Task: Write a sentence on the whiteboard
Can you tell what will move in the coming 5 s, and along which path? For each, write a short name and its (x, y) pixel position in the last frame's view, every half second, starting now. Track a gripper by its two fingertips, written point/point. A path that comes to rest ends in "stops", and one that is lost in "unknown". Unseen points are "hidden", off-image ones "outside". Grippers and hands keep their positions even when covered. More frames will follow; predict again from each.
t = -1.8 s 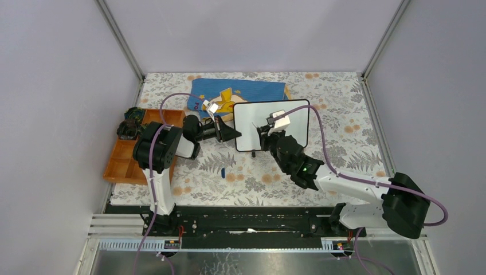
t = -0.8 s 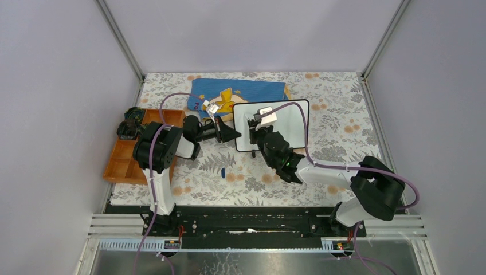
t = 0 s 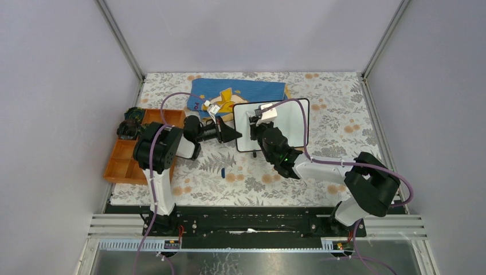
marker pen: (253, 121) (253, 121) (254, 126) (255, 128) (258, 129) (261, 128) stops
robot's right gripper: (251, 117)/(253, 116) (251, 117)/(253, 117) (253, 122)/(255, 122) (254, 126)/(256, 125) (258, 126)/(259, 126) (260, 125)/(262, 125) stops

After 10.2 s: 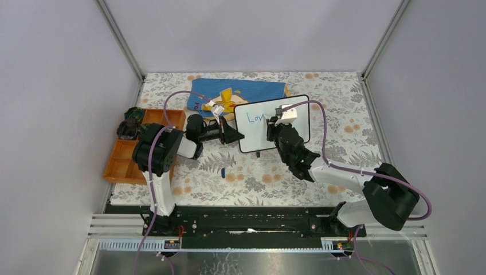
marker pen: (269, 122) (273, 125) (272, 125) (273, 124) (273, 123) (273, 123) (272, 124) (272, 124) (274, 125) (278, 125) (281, 124)
robot's right gripper: (269, 119)/(271, 119) (273, 122)/(275, 122) (272, 123)/(273, 122) (273, 121)/(275, 121) (274, 120)/(276, 120) (273, 118)/(275, 118) (271, 119)/(273, 119) (272, 122)/(274, 122) (274, 123)/(276, 123) (279, 122)/(281, 122) (281, 120)/(283, 120)

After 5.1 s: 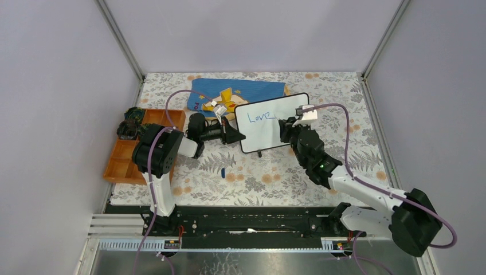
marker pen: (282, 124) (286, 128) (287, 127) (287, 122) (286, 118) (286, 116) (286, 114) (285, 115) (285, 115) (285, 118) (286, 123)
robot's right gripper: (281, 120)/(283, 120) (285, 125)/(286, 124) (287, 121)/(289, 121) (285, 119)/(286, 119) (285, 115)/(287, 115) (285, 114)/(287, 114) (285, 111)/(287, 111) (285, 111)/(286, 111) (285, 112)/(286, 113) (285, 115)/(287, 115) (286, 121)/(288, 121)

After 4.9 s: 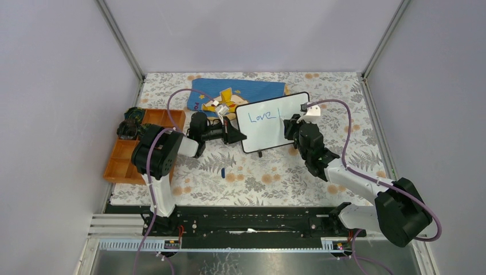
robot's right gripper: (286, 120)/(288, 120) (286, 121)/(288, 121) (286, 117)/(288, 117) (288, 115)/(290, 115) (289, 115)/(290, 115) (289, 121)/(291, 121) (292, 120)/(294, 120) (295, 119)/(296, 119) (293, 120)/(294, 120) (294, 119)/(295, 119) (295, 116)/(297, 116)

